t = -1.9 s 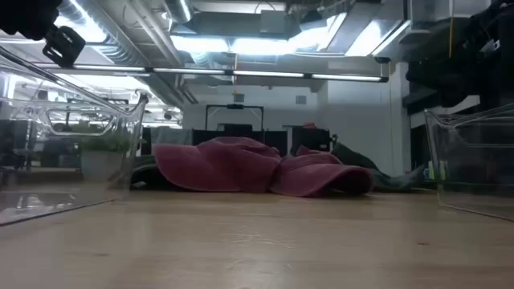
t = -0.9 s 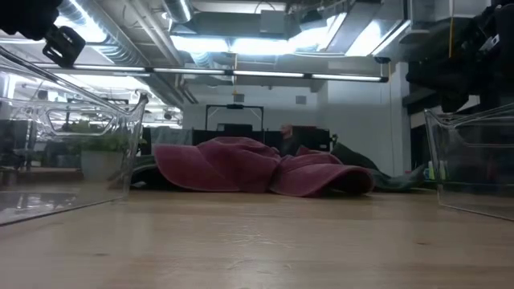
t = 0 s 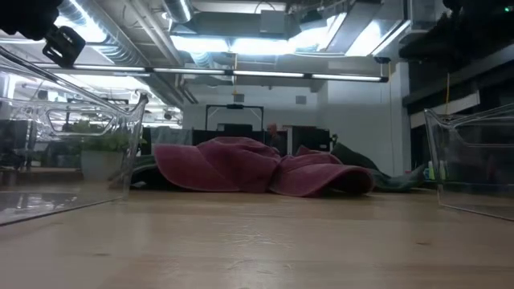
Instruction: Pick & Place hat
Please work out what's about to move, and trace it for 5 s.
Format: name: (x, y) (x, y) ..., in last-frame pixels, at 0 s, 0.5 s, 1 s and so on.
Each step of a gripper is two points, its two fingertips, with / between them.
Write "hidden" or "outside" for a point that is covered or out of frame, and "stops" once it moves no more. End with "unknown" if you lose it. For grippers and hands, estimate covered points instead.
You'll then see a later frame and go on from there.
robot's right gripper: (399, 49)/(399, 49) (385, 38)/(385, 38) (368, 37)/(373, 38) (362, 58)/(369, 59) (360, 80)/(367, 81) (356, 95)/(362, 97) (344, 115)/(350, 117) (333, 133)/(340, 136) (326, 145)/(334, 147) (327, 152)/(334, 153) (328, 156)/(331, 156)

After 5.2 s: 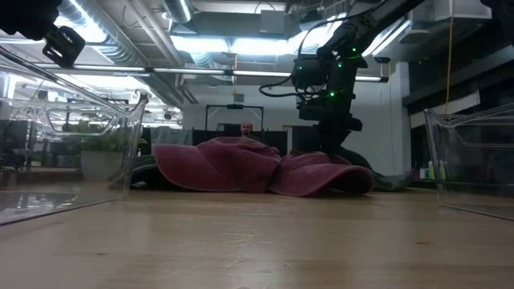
maroon baseball cap: (300, 167) (295, 155) (290, 143) (280, 129) (255, 108) (242, 82) (238, 54) (240, 26) hidden hidden hidden
dark green baseball cap: (362, 171) (352, 168) (343, 165) (330, 162) (319, 164) (324, 170) stops
robot's right gripper: (329, 156)/(330, 156) (329, 153)/(329, 153) (320, 129)/(320, 129) (290, 93)/(291, 94) (275, 71)/(276, 72) (271, 41)/(271, 42) (273, 18)/(273, 19) outside outside outside outside

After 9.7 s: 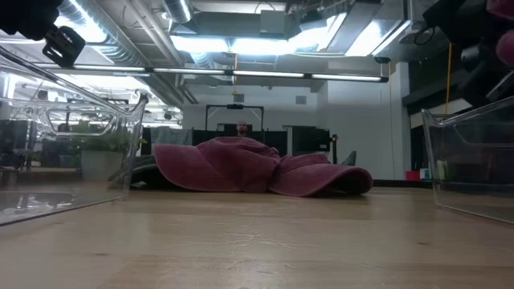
maroon baseball cap: (507, 34) (466, 64) (464, 87) (463, 110) (461, 132) stops
clear plastic bin: (471, 161) (466, 140) (461, 138) (457, 136) (452, 134) stops
robot's right gripper: outside outside outside outside outside (458, 22)/(430, 36) (463, 46)/(426, 58) (434, 79)/(400, 84) (444, 90)/(409, 95) (427, 93)/(423, 94) (442, 90)/(411, 95)

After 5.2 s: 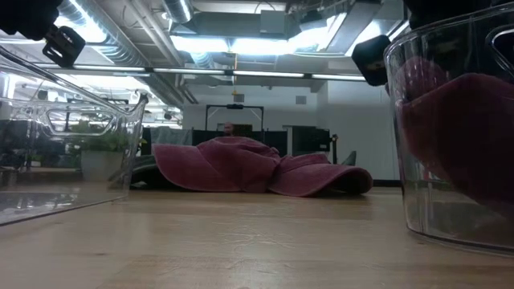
maroon baseball cap: (461, 130) (471, 132) (471, 126) (463, 105) (440, 96) (442, 68) (454, 42) (465, 33) stops
clear plastic bin: (455, 132) (468, 132) (467, 132) (459, 133) (448, 140) stops
robot's right gripper: (452, 86)/(421, 92) (447, 100)/(430, 103) (441, 102)/(439, 102) (436, 54)/(436, 54) (416, 26)/(416, 26) outside outside outside outside stops

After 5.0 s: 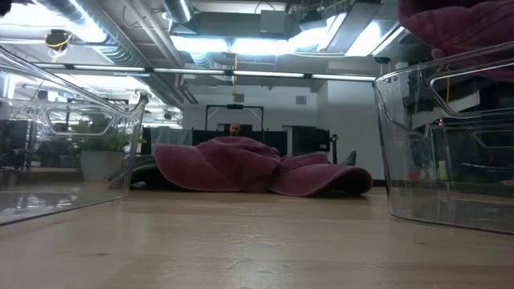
maroon baseball cap: (465, 31) (465, 31) (453, 40) (411, 6) (399, 5) (404, 2) (391, 2) (367, 2) (355, 6) (369, 5) (427, 46)

